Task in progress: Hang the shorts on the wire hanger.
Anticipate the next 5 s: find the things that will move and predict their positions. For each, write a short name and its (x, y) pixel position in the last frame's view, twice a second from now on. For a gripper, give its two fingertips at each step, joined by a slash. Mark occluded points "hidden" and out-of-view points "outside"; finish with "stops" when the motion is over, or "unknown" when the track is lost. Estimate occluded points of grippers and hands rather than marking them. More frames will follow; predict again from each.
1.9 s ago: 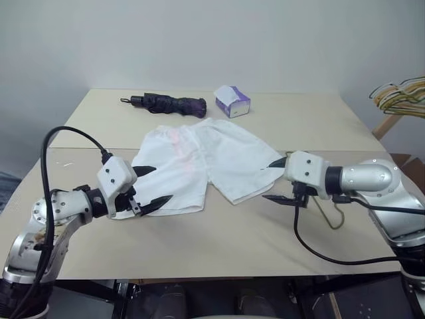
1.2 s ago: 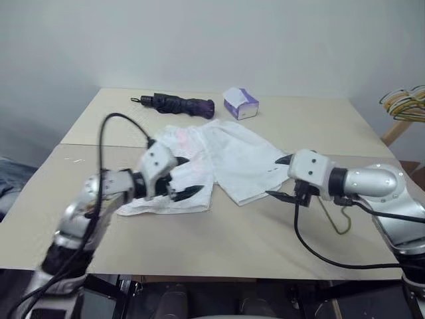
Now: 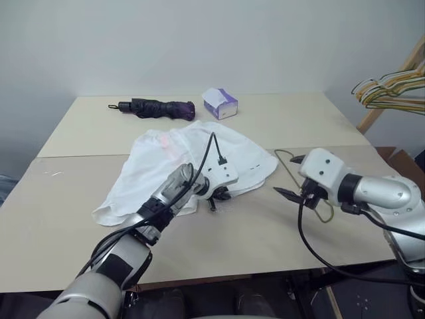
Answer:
white shorts: (187, 170) (171, 175) (156, 180) (154, 181) (152, 181) (151, 181) (141, 183) (135, 187) (134, 188) (167, 171) (185, 169)
green wire hanger: (311, 182) (315, 184) (319, 186) (317, 185) (315, 185) (313, 185) (312, 184) (316, 186) (318, 187) (323, 191) (309, 182)
left gripper: (237, 181)/(232, 197) (178, 192)/(177, 199) (126, 191)/(128, 209) (167, 203)/(170, 230) (190, 209)/(197, 235) (193, 216)/(196, 225) (165, 222)/(167, 225) (135, 228)/(138, 231) (124, 230)/(127, 233) (155, 189)/(157, 192) (151, 186)/(152, 189)
right gripper: (290, 160)/(273, 187) (281, 158)/(265, 185) (273, 159)/(259, 186) (273, 160)/(259, 188) (274, 160)/(259, 187) (273, 162)/(258, 188) (240, 166)/(235, 192) (211, 161)/(213, 186) (206, 171)/(207, 178) (240, 151)/(240, 154) (254, 177)/(253, 180)

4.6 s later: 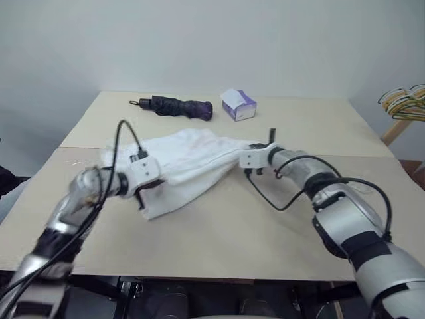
white shorts: (175, 167) (187, 170) (187, 192) (188, 214) (188, 214) (181, 216) stops
green wire hanger: (324, 191) (305, 180) (310, 184) (311, 185) (311, 185) (302, 181) (299, 181) (283, 164) (238, 120) (228, 127) (234, 138)
left gripper: (163, 179)/(165, 181) (148, 188)/(149, 191) (133, 235)/(133, 238) (123, 263)/(114, 286) (163, 192)/(161, 228) (185, 188)/(187, 225) (185, 170)/(196, 197) (198, 149)/(213, 159) (220, 114)/(223, 116) (216, 126)/(218, 127) (226, 137)/(228, 138)
right gripper: (248, 146)/(248, 148) (255, 185)/(255, 188) (255, 216)/(255, 219) (264, 227)/(270, 245) (299, 167)/(280, 185) (301, 176)/(284, 197) (298, 187)/(291, 201) (285, 184)/(283, 193) (247, 155)/(245, 157) (240, 161)/(238, 163) (239, 157)/(230, 167)

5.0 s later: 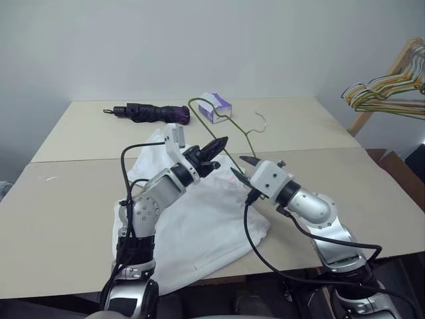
green wire hanger: (234, 138) (209, 113) (195, 96) (201, 98) (215, 89) (243, 67) (291, 154) (289, 185) (282, 200) (274, 199) (262, 186)
left gripper: (226, 137)/(228, 138) (193, 115)/(195, 117) (173, 101)/(175, 104) (181, 104)/(183, 106) (189, 113)/(191, 118) (201, 133)/(205, 146) (178, 181)/(185, 207) (177, 191)/(183, 217) (178, 192)/(184, 219) (180, 194)/(187, 221) (180, 195)/(189, 221)
right gripper: (239, 157)/(230, 167) (255, 170)/(253, 184) (254, 180)/(256, 194) (236, 181)/(237, 191) (231, 177)/(230, 180) (236, 158)/(236, 161) (294, 203)/(294, 206) (302, 230)/(302, 232) (302, 243)/(303, 246) (299, 237)/(301, 239) (290, 225)/(292, 228)

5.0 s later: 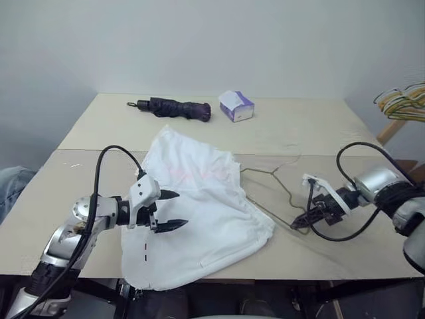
white shorts: (191, 212) (189, 211) (187, 201) (180, 211) (175, 216) (173, 217) (171, 216) (165, 211) (161, 206) (166, 204) (178, 203)
green wire hanger: (262, 186) (249, 174) (242, 154) (219, 164) (207, 169) (203, 170) (199, 165) (194, 149) (191, 136) (188, 138) (184, 149)
left gripper: (180, 195)/(189, 221) (181, 191)/(190, 216) (179, 193)/(187, 220) (170, 154)/(173, 183) (179, 146)/(175, 175) (183, 164)/(181, 178) (179, 167)/(180, 169) (173, 152)/(175, 155) (170, 140)/(172, 143) (166, 143)/(168, 145) (159, 155)/(161, 158)
right gripper: (290, 225)/(292, 228) (274, 212)/(275, 215) (264, 195)/(265, 197) (253, 188)/(254, 190) (248, 186)/(248, 188) (245, 186)/(245, 189) (252, 166)/(248, 177) (261, 156)/(250, 172) (245, 189)/(237, 196) (230, 192)/(228, 195) (244, 178)/(244, 180)

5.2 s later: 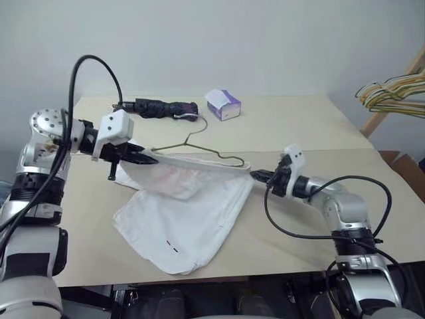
white shorts: (183, 203) (188, 198) (193, 192) (200, 187) (201, 189) (204, 193) (208, 197) (217, 196) (266, 187) (315, 178) (364, 168)
green wire hanger: (183, 153) (183, 152) (184, 152) (187, 148) (190, 150) (195, 153) (201, 156) (218, 151) (297, 136) hidden hidden
left gripper: (157, 160)/(159, 163) (158, 158)/(160, 161) (160, 157)/(162, 159) (162, 152)/(164, 155) (164, 154)/(166, 157) (169, 157)/(171, 159) (174, 154)/(176, 161) (177, 130)/(179, 156) (181, 118)/(191, 148) (185, 117)/(195, 147) (190, 117)/(200, 146)
right gripper: (250, 172)/(250, 174) (246, 157)/(245, 160) (237, 139)/(235, 142) (226, 141)/(224, 145) (230, 143)/(226, 153) (231, 150)/(226, 159) (230, 159)/(226, 162) (245, 159)/(242, 162) (313, 157)/(310, 159) outside outside

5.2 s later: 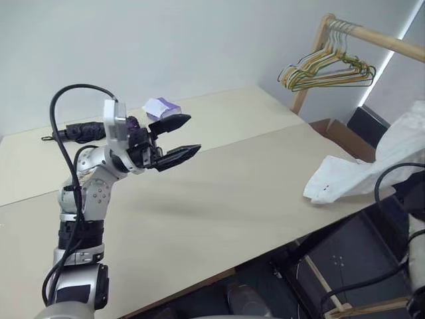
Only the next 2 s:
white shorts: (383, 165) (380, 172) (381, 181) (380, 187) (392, 205)
left gripper: (191, 117)/(201, 146) (188, 108)/(197, 140) (185, 108)/(195, 139) (183, 106)/(193, 138) (156, 141)/(173, 163)

